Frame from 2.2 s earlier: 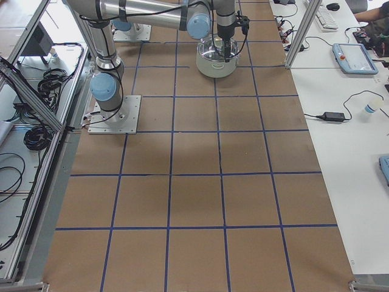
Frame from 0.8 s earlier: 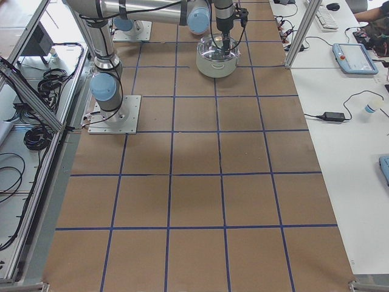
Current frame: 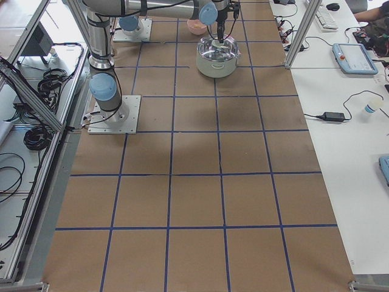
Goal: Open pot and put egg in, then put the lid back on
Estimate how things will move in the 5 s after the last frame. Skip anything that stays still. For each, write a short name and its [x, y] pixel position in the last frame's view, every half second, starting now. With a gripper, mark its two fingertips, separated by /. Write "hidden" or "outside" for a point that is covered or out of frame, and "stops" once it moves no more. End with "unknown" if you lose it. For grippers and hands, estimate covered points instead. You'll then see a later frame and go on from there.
glass pot lid: [218, 47] [218, 47] [218, 47] [218, 46] [222, 46] [224, 53] [226, 62] stops
robot's left gripper: [194, 8]/[193, 15] [197, 15]/[196, 23] [197, 19]/[196, 26] [196, 21]/[196, 28] [196, 22]/[195, 29] [195, 24]/[195, 30] [195, 26]/[195, 30] [195, 26]/[195, 30] [197, 24]/[196, 28] [199, 12]/[198, 16] [205, 13]/[205, 17]
robot's right gripper: [221, 31]/[220, 42] [220, 33]/[219, 44] [219, 35]/[218, 45] [219, 38]/[218, 44] [223, 36]/[222, 42] [226, 44]/[226, 50] [226, 52]/[227, 58] stops

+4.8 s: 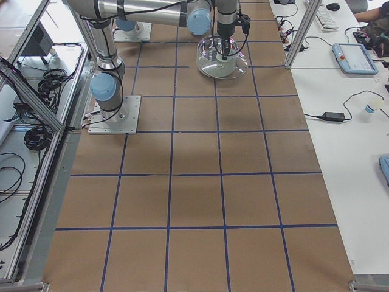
glass pot lid: [224, 63] [224, 63] [224, 63] [224, 63] [224, 63] [223, 61] [221, 55] [220, 48] [218, 45] stops
robot's left gripper: [201, 11]/[200, 14] [213, 21]/[212, 25] [219, 43]/[219, 47] [216, 51]/[216, 55] [216, 49]/[215, 55] [216, 35]/[216, 44] [207, 6]/[208, 13] outside stops
robot's right gripper: [224, 52]/[225, 59] [224, 52]/[225, 59] [224, 52]/[225, 59] [224, 52]/[225, 59] [223, 52]/[224, 59] [223, 51]/[224, 58] [221, 46]/[222, 53] [220, 38]/[220, 45] [220, 35]/[219, 41] stops

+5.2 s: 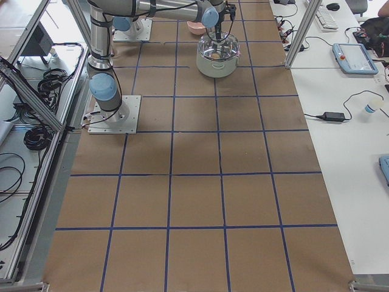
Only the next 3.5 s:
robot's right gripper: [219, 36]/[219, 42] [219, 37]/[219, 43] [219, 37]/[220, 43] [219, 37]/[220, 43] [219, 37]/[219, 43] [218, 37]/[218, 44] [219, 36]/[219, 44] [227, 38]/[227, 48]

